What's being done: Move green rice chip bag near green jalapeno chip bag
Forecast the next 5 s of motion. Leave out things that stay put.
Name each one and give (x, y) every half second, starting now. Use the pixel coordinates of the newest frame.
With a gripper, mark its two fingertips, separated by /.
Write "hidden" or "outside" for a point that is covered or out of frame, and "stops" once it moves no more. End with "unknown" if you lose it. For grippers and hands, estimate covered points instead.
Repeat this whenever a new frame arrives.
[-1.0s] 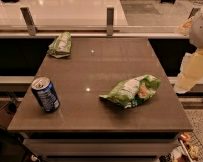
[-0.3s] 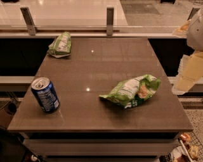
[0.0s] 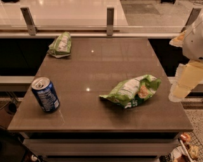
green rice chip bag: (131, 91) (131, 91) (131, 91) (131, 92) (131, 93) (132, 93) (132, 92) (136, 89) (147, 77) (150, 57) (143, 37)
robot gripper with yellow fingers: (170, 43)/(172, 100) (155, 58)/(157, 110) (141, 63)/(144, 114) (129, 68)/(133, 112) (122, 78)/(126, 103) (122, 80)/(125, 100) (122, 82)/(124, 98) (125, 79)/(127, 92) (134, 66)/(135, 79) (137, 45)/(138, 59) (133, 25)/(133, 40)

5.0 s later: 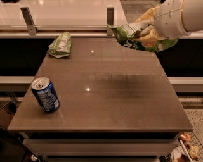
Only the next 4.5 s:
green rice chip bag: (143, 37) (128, 29) (120, 28) (117, 26) (112, 23) (106, 24) (98, 28) (98, 28) (97, 28) (96, 41)
robot gripper with yellow fingers: (133, 25)/(133, 40) (121, 16)/(121, 31) (113, 16)/(114, 31) (108, 16)/(111, 29) (104, 15)/(107, 26) (98, 16)/(101, 27) (91, 20)/(95, 30) (91, 20)/(95, 31) (90, 20)/(94, 31) (88, 17)/(92, 34)

